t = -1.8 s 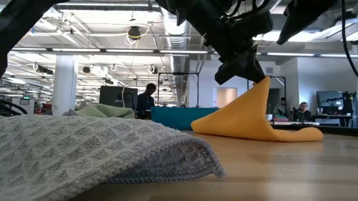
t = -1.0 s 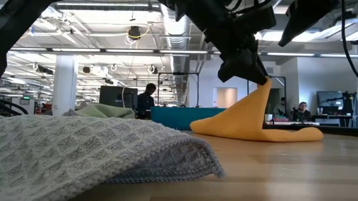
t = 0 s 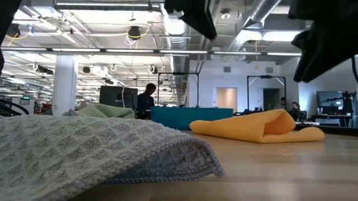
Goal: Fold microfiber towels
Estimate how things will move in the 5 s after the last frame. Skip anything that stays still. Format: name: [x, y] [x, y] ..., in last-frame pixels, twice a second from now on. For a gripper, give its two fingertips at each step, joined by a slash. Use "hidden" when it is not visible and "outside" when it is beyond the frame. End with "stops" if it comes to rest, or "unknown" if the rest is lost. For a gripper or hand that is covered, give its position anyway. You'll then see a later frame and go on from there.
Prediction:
orange towel: [256, 127] [256, 127] [256, 128] [257, 128] [263, 125] [276, 122] [284, 125] [285, 125] [285, 128] stops
robot's left gripper: [214, 37]/[213, 39] outside outside outside outside outside outside [169, 6]/[170, 3] [170, 22]/[173, 18] [195, 49]/[198, 46] [213, 80]/[213, 82]
robot's right gripper: [304, 81]/[295, 80] [288, 107]/[283, 104] [288, 121]/[281, 118] [285, 133]/[282, 130] [291, 108]/[291, 107] [301, 98]/[301, 98] [315, 111]/[314, 109] [313, 114]/[315, 108] [314, 95]/[317, 88] [309, 78]/[315, 73] [303, 59]/[308, 60]

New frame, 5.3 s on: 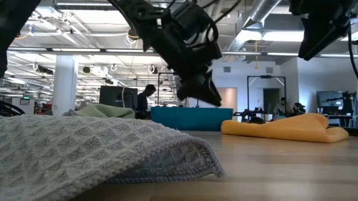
orange towel: [285, 128] [286, 128] [286, 128] [284, 128] [273, 128] [261, 128] [254, 128] [251, 127] [247, 128] [241, 120] [224, 105]
robot's left gripper: [221, 99]/[221, 104] [236, 116]/[234, 122] [231, 118]/[229, 125] [231, 127]/[228, 134] [227, 126]/[224, 133] [209, 136]/[209, 136] [208, 129]/[208, 129] [208, 129]/[208, 129] [203, 130]/[203, 130] [196, 121]/[196, 121] [183, 77]/[183, 77]
robot's right gripper: [301, 57]/[307, 59] [298, 56]/[304, 59] [297, 56]/[304, 59] [297, 55]/[303, 59] [296, 55]/[303, 58] [292, 45]/[293, 52] [311, 103]/[298, 97] [306, 144]/[295, 129] [296, 141]/[291, 130] [288, 126]/[287, 126] [264, 78]/[264, 78]

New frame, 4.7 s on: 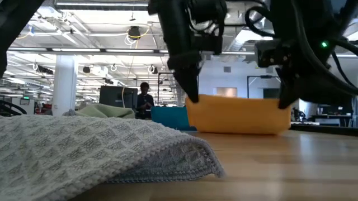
orange towel: [238, 114] [214, 98] [197, 90] [194, 92] [193, 97] [192, 102] [192, 104] stops
robot's left gripper: [194, 102]/[194, 102] [175, 67]/[175, 67] [162, 69]/[162, 69] [164, 74]/[164, 74] [164, 88]/[164, 88] [168, 96]/[168, 96] [166, 94]/[169, 97] [168, 77]/[172, 80] [157, 46]/[162, 47] [115, 6]/outside [18, 24]/outside
robot's right gripper: [282, 108]/[282, 108] [252, 68]/[252, 68] [226, 68]/[226, 68] [219, 75]/[219, 75] [218, 90]/[218, 90] [216, 101]/[217, 101] [213, 104]/[214, 101] [216, 87]/[220, 83] [225, 49]/[225, 50] [236, 22]/[231, 28] outside/[240, 9]

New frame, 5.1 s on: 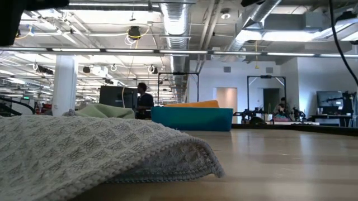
grey waffle towel: [95, 152] [95, 152] [94, 152] [93, 150] [92, 148] [89, 143] [86, 137] [90, 125] [105, 104] [118, 89] [119, 88]
robot's left gripper: [5, 45]/outside outside outside [24, 124]/outside [51, 108]/[34, 113] [42, 112]/[23, 117] [39, 114]/[39, 114] [90, 40]/[90, 40] [120, 3]/[120, 3] outside outside
robot's right gripper: outside/[243, 5] outside/[242, 5] outside/[240, 8] outside/[240, 7] outside/[240, 7] outside/[239, 7] outside/[239, 7] [237, 7]/[223, 15] [186, 27]/[175, 29] [179, 18]/[175, 22] [174, 15]/[177, 20]

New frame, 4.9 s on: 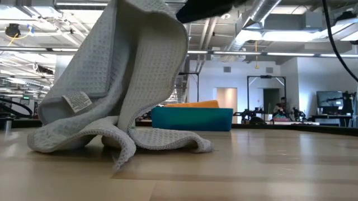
grey waffle towel: [119, 88] [120, 88] [126, 82] [145, 76] [157, 68] [165, 67] [176, 64] [195, 63] [225, 66] [202, 68] [211, 86]
robot's left gripper: outside outside outside outside outside outside outside outside [153, 6]/[153, 6] [154, 20]/[154, 20] [132, 56]/[132, 56]
robot's right gripper: [179, 19]/[178, 23] [171, 27]/[176, 31] [165, 53]/[173, 51] [164, 52]/[174, 53] [166, 55]/[177, 57] [168, 57]/[180, 60] [195, 58]/[195, 58] [251, 1]/[251, 2] outside [249, 10]/[249, 10] [263, 48]/[263, 48]

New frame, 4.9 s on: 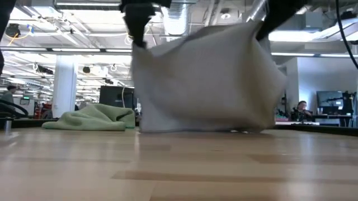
grey waffle towel: [207, 82] [226, 104] [221, 117] [213, 126] [206, 134] [201, 138] [201, 138] [201, 138] [202, 139] [200, 137] [195, 133]
robot's left gripper: [139, 48]/[139, 48] [113, 82]/[113, 82] [86, 116]/[86, 116] [85, 118]/[84, 118] [85, 116]/[79, 115] [130, 94]/[130, 97] [140, 99]/[143, 104] [128, 112]/[123, 113] [105, 142]/[84, 155] [131, 130]/[120, 142] [121, 144]/[120, 145]
robot's right gripper: [258, 39]/[258, 39] [302, 84]/[302, 84] [341, 123]/[340, 123] [336, 124]/[328, 125] [336, 111]/[319, 115] [278, 60]/[274, 65] [252, 118]/[251, 115] [266, 131]/[263, 128] [260, 109]/[257, 109] [264, 109]/[261, 109] [274, 109]/[268, 108]

